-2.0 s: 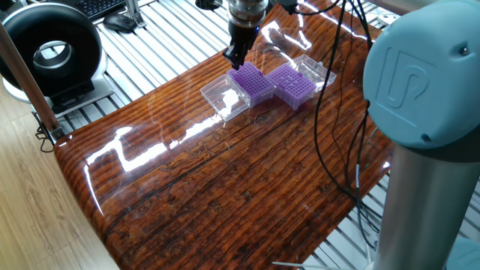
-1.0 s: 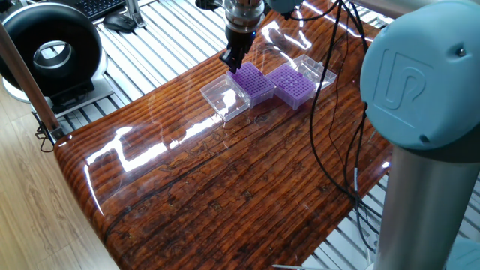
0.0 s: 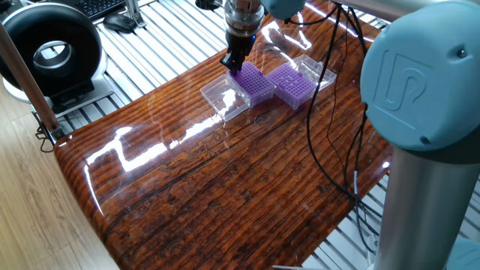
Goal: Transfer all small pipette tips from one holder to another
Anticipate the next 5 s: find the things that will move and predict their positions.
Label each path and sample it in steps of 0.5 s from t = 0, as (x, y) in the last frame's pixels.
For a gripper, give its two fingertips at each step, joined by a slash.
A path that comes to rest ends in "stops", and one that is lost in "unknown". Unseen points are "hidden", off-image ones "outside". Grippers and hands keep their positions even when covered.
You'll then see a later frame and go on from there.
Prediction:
gripper: (232, 74)/(238, 69) (233, 75)/(238, 70) (234, 76)/(240, 71) (233, 76)/(238, 72) (234, 75)/(237, 72) (235, 73)/(236, 72) (234, 72)/(234, 72) (236, 70)/(236, 70) (237, 68)/(237, 67) (239, 65)/(240, 65) (244, 62)/(244, 62)

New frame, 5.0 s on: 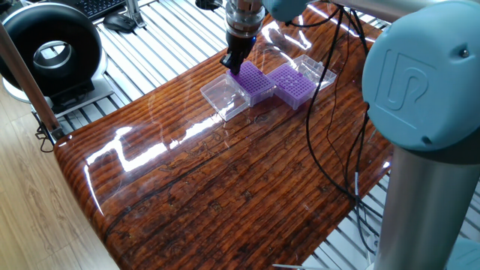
small clear pipette tip: (235, 76) (249, 67) (265, 66) (275, 65) (275, 65) (285, 72) stops
gripper: (241, 64)/(241, 64) (245, 62)/(245, 61) (255, 59)/(256, 59) (270, 59)/(270, 59) (281, 63)/(281, 63) (285, 68)/(285, 68) stops

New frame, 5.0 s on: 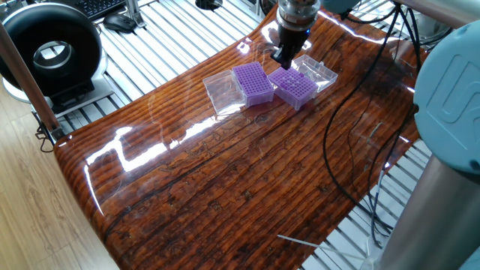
small clear pipette tip: (285, 72) (285, 72) (282, 74) (283, 77) (288, 81) stops
gripper: (282, 70)/(282, 70) (282, 70)/(282, 70) (282, 71)/(282, 71) (282, 73)/(282, 73) (284, 78)/(288, 75) (287, 80)/(291, 77) (289, 82)/(293, 77) (287, 79)/(292, 74) (277, 75)/(282, 71) (261, 78)/(267, 75) (249, 81)/(255, 79)

